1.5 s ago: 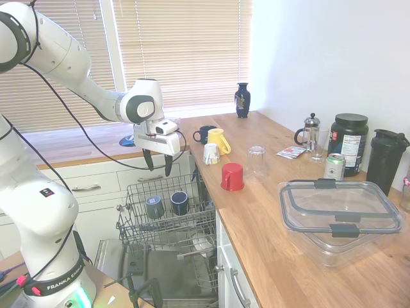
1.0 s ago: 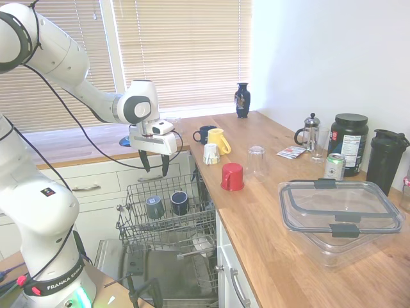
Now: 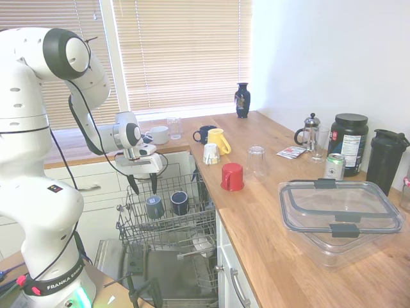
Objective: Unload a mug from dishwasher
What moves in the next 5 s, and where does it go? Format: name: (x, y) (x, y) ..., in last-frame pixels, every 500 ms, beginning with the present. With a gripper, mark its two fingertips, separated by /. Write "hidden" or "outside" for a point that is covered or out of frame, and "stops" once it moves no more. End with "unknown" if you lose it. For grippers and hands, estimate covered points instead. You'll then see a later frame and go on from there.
gripper: (155, 190)/(139, 191) (158, 197)/(142, 199) (158, 201)/(142, 203) (160, 205)/(144, 208) (160, 208)/(144, 211) (163, 205)/(147, 210) (160, 208)/(144, 213) (160, 211)/(144, 216) (160, 212)/(145, 217) (161, 212)/(146, 217) (158, 213)/(150, 216)

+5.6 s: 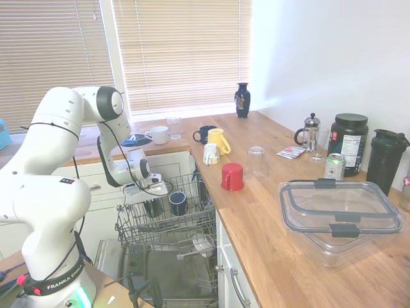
gray-blue mug: (153, 206) (153, 202) (154, 198) (154, 187) (161, 176) (171, 167) (180, 162) (187, 158) (195, 157) (204, 163) (209, 162)
gripper: (154, 214)/(153, 214) (155, 210)/(154, 210) (155, 204)/(153, 204) (154, 193)/(153, 193) (161, 183)/(159, 183) (169, 174)/(168, 174) (175, 168)/(174, 167) (181, 166)/(179, 166) (189, 164)/(187, 164) (197, 170)/(196, 170) (201, 170)/(200, 169)

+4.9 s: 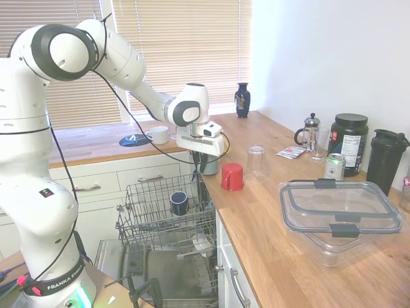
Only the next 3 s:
gripper: (201, 170)/(200, 169) (204, 169)/(203, 169) (208, 170)/(207, 170) (208, 170)/(207, 170) (209, 169)/(204, 168) (212, 166)/(200, 162) (202, 161)/(186, 156)

